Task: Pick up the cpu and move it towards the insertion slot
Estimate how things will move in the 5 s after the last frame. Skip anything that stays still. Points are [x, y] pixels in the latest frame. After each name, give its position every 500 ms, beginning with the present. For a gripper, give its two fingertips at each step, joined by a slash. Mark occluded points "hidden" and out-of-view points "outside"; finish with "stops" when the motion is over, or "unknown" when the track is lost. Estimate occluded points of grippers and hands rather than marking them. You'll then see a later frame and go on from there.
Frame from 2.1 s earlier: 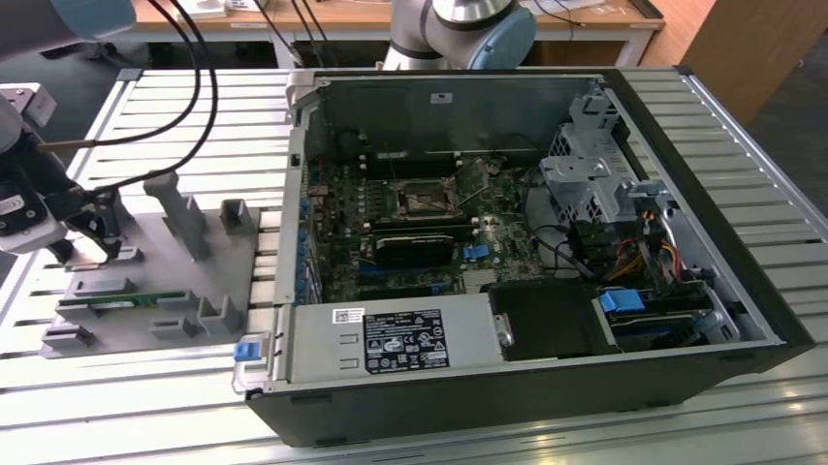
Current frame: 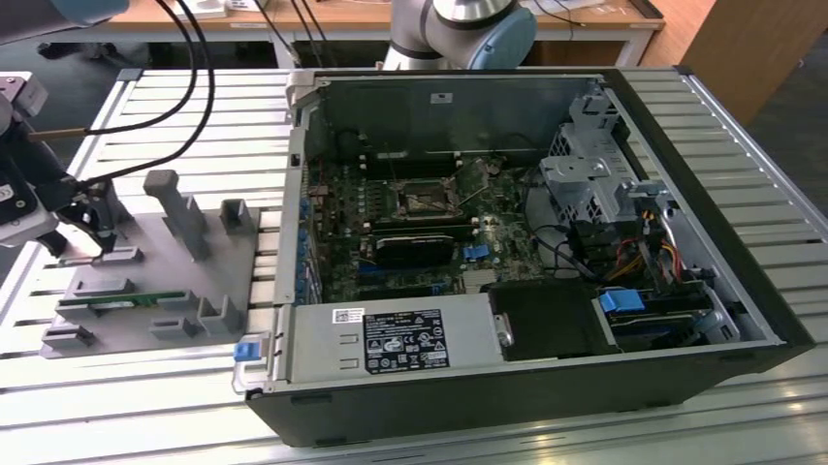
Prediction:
silver CPU chip: [81, 245] [80, 244] [78, 243] [76, 242] [75, 241] [73, 239] [72, 237] [70, 236] [68, 235] stops
gripper: [106, 246]/[64, 249] [105, 244]/[63, 248] [103, 243]/[61, 246] [102, 241]/[60, 245] [101, 240]/[58, 243] [100, 239]/[57, 242] [99, 237]/[55, 240] [97, 236]/[54, 239] [96, 234]/[52, 237] stops

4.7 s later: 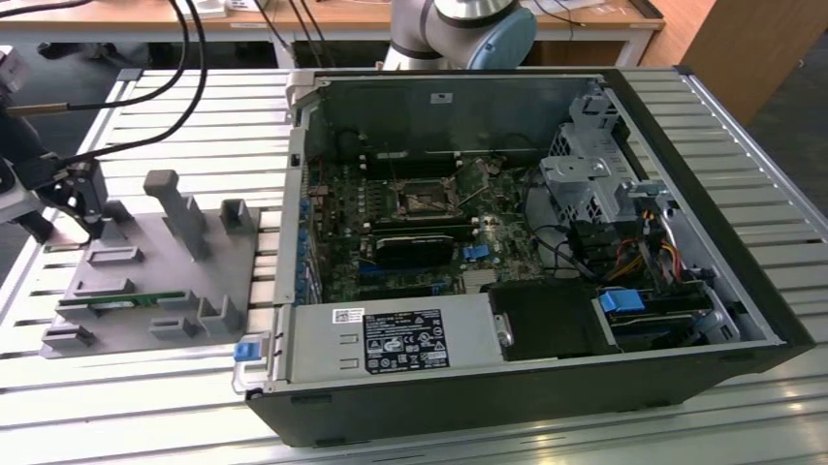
silver CPU chip: [66, 232] [64, 231] [62, 229] [61, 227] [59, 225] [58, 224] [56, 222] [54, 221] [53, 219] stops
gripper: [94, 231]/[49, 235] [92, 229]/[47, 233] [90, 227]/[45, 230] [88, 225]/[43, 229] [87, 224]/[42, 227] [85, 222]/[40, 225] [84, 221]/[38, 224] [83, 219]/[37, 222] stops

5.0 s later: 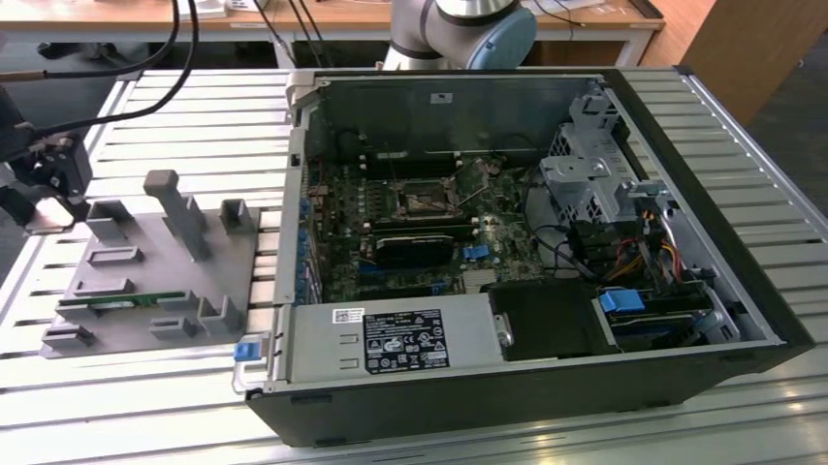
silver CPU chip: [49, 216] [47, 214] [45, 212] [43, 209] [41, 207] [38, 205] [36, 203] [34, 200] [30, 197] [28, 194] [26, 192]
gripper: [79, 214]/[32, 218] [77, 213]/[30, 216] [75, 210]/[28, 213] [73, 208]/[25, 211] [71, 206]/[23, 209] [69, 204]/[21, 207] [67, 201]/[19, 204] [65, 199]/[16, 202] [62, 196]/[13, 199] [60, 193]/[10, 196] [57, 190]/[7, 193]

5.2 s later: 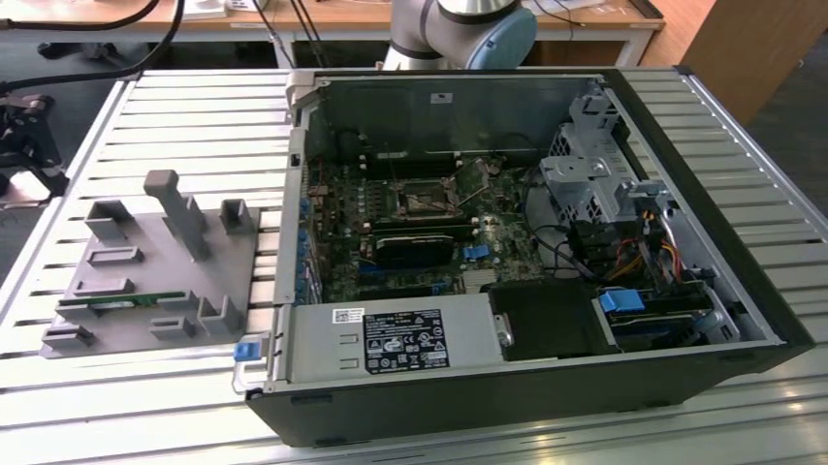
silver CPU chip: [25, 191] [22, 187] [19, 185] [17, 181] [14, 178] [12, 175] [9, 172] [6, 169] [4, 166] [2, 163] [1, 160]
gripper: [56, 189]/[6, 192] [54, 186]/[3, 189] [52, 183]/[1, 186] [50, 181]/outside [48, 178]/outside [45, 176]/outside [43, 173]/outside [40, 170]/outside [37, 167]/outside [35, 163]/outside [31, 160]/outside

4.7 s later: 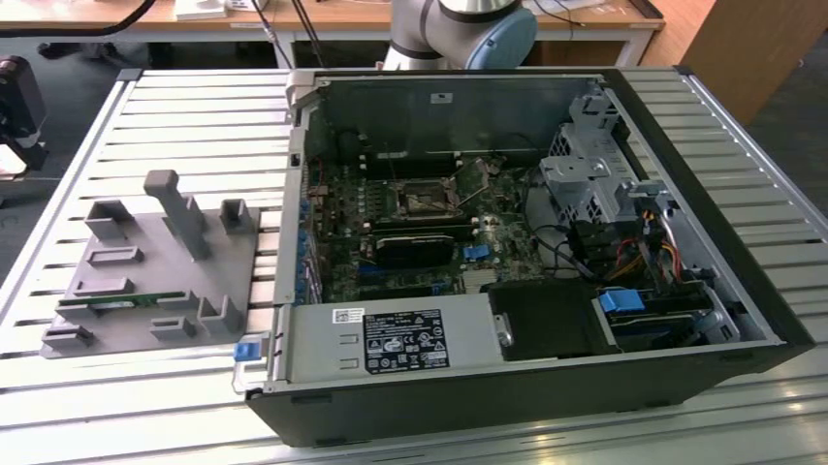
gripper: [33, 162]/outside [30, 159]/outside [27, 155]/outside [25, 152]/outside [22, 149]/outside [18, 145]/outside [14, 139]/outside [9, 135]/outside [6, 131]/outside [2, 127]/outside outside

